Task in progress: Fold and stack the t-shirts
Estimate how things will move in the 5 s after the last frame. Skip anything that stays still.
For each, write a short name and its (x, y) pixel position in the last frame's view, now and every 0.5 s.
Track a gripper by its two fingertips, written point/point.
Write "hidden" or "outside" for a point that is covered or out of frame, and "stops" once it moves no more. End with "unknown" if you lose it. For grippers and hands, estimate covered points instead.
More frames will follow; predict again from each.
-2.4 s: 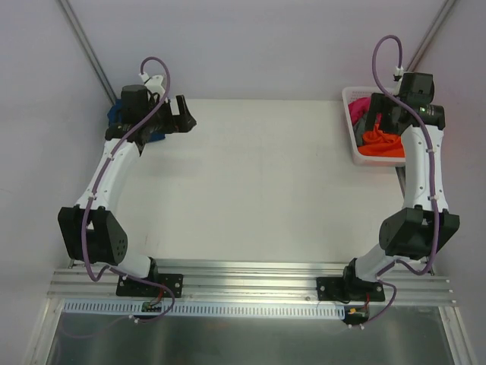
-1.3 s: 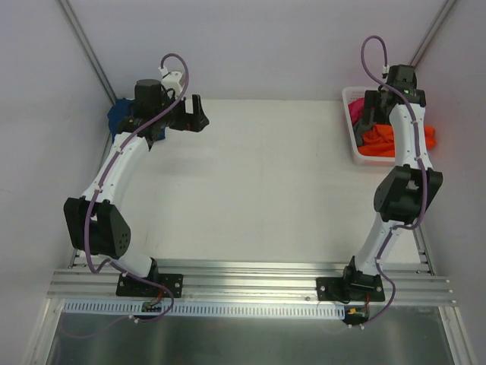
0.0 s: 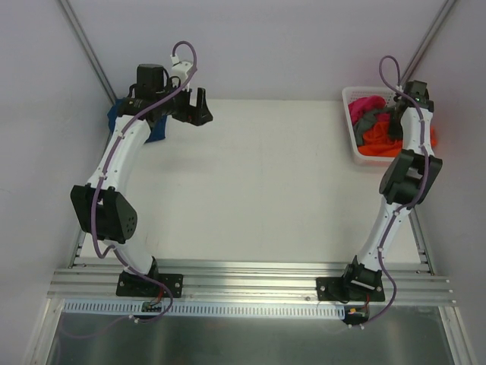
orange t-shirt: (393, 140) (384, 134) (346, 123) (279, 119) (267, 185) (269, 187) stops
robot's left gripper: (193, 110)/(213, 117) (192, 112)/(212, 119) (189, 119)/(210, 127) (178, 115)/(203, 121) (170, 108)/(196, 113) (172, 115)/(198, 119) (162, 111)/(188, 114) (158, 112)/(185, 113) (159, 111)/(186, 112) (158, 113)/(184, 112) (173, 116)/(195, 113)
robot's right gripper: (396, 141)/(396, 141) (382, 114)/(382, 114) (337, 98)/(337, 98) (299, 85)/(301, 84) (285, 155)/(308, 141) (269, 148)/(289, 137) (268, 173)/(284, 164) (253, 177)/(269, 167) (254, 185)/(269, 175) (265, 179)/(267, 178) (274, 156)/(274, 156)

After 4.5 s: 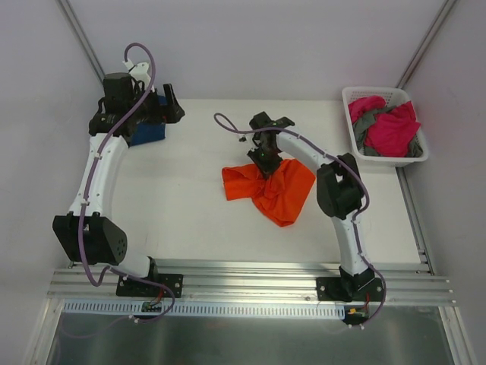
orange t-shirt: (273, 188) (272, 189) (243, 153) (268, 161) (288, 168) (287, 167) (286, 167) (287, 166) (296, 161) (313, 152) (322, 148)
robot's left gripper: (158, 113)/(184, 112) (174, 116)/(195, 113) (173, 116)/(195, 113) (172, 107)/(195, 109) (172, 108)/(196, 109) (172, 113)/(195, 113) (170, 111)/(194, 112) (170, 111)/(194, 112) (179, 125)/(201, 125) (221, 133)/(241, 135) (237, 137)/(256, 142)
robot's right gripper: (266, 178)/(268, 177) (274, 154)/(274, 154) (275, 121)/(275, 121) (322, 157)/(324, 156) (282, 155)/(298, 144) (263, 165)/(275, 155) (267, 157)/(278, 148) (281, 149)/(281, 149) (309, 126)/(309, 126) (350, 101)/(350, 101) (356, 84)/(356, 84)

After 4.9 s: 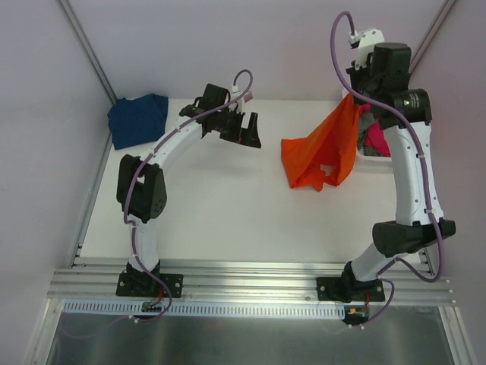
orange t-shirt: (325, 150) (304, 139) (251, 137) (287, 161) (293, 165) stops
robot's left gripper: (241, 140)/(260, 145) (167, 107)/(191, 105) (167, 122)/(191, 120) (170, 121)/(194, 120) (217, 177)/(235, 178) (249, 179)/(262, 177) (271, 197)/(282, 195) (271, 196)/(282, 194) (269, 201)/(280, 198) (275, 200)/(278, 199) (275, 198)/(275, 198)
robot's right gripper: (359, 88)/(359, 88) (292, 71)/(292, 71) (298, 61)/(298, 61) (333, 137)/(358, 131) (315, 138)/(340, 130) (315, 139)/(340, 131) stops

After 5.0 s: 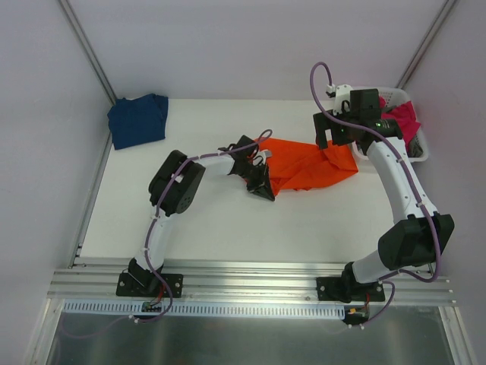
robot's left gripper: (274, 198)/(275, 198) (258, 177)/(258, 177) (248, 188)/(261, 183) (265, 196)/(276, 193) (274, 197)/(283, 194) (277, 196)/(282, 194) (274, 197)/(275, 197) (273, 196)/(274, 195) (270, 197)/(270, 196) stops
robot's right gripper: (317, 141)/(343, 134) (315, 140)/(340, 132) (308, 135)/(332, 128) (308, 136)/(331, 128) (311, 139)/(334, 132) (311, 139)/(334, 132) (311, 138)/(335, 131) (313, 137)/(337, 131) (317, 151)/(338, 146) (300, 138)/(316, 129) (310, 146)/(322, 139)

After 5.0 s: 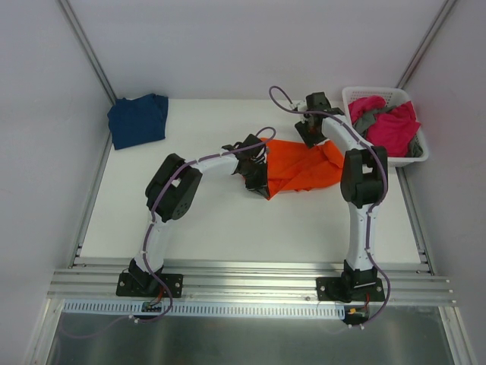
orange t-shirt: (294, 166) (294, 166) (294, 165) (295, 163) (296, 163) (299, 154) (277, 138) (270, 133) (279, 163) (254, 170) (257, 148)
robot's left gripper: (268, 196)/(269, 196) (268, 196)/(269, 196) (268, 197)/(268, 197) (268, 197)/(268, 197) (268, 197)/(268, 197) (247, 168)/(248, 168) (192, 81)/(193, 81) (167, 77)/(168, 78) (126, 93)/(127, 94) (146, 89)/(147, 89) (145, 60)/(146, 60)
robot's right gripper: (311, 147)/(321, 140) (314, 151)/(321, 146) (320, 149)/(321, 148) (322, 148)/(326, 146) (326, 145)/(326, 145) (334, 105)/(334, 105) (360, 99)/(360, 99) (402, 97)/(402, 97) (446, 119)/(446, 119) (397, 111)/(397, 111) (387, 72)/(387, 72)

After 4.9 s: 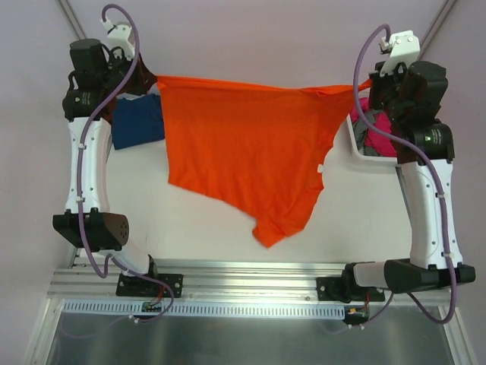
orange t-shirt: (251, 148) (274, 149) (277, 159) (265, 177) (260, 188) (260, 188) (260, 188) (260, 188) (260, 185) (260, 183) (261, 181)
robot's left gripper: (154, 77)/(154, 77) (123, 69)/(124, 70) (121, 70)/(122, 71) (167, 116)/(168, 116) (159, 115)/(182, 118) (190, 131)/(211, 134) (200, 147)/(219, 146) (204, 147)/(222, 145) (202, 144)/(220, 139) (198, 139)/(216, 133) (196, 136)/(215, 133)
robot's right gripper: (375, 81)/(375, 81) (457, 103)/(457, 103) (458, 96)/(458, 96) (348, 103)/(348, 103) (314, 117)/(338, 110) (302, 118)/(325, 116) (289, 140)/(308, 142) (290, 131)/(309, 136) (292, 131)/(310, 136) (291, 123)/(308, 129) (288, 129)/(307, 134)

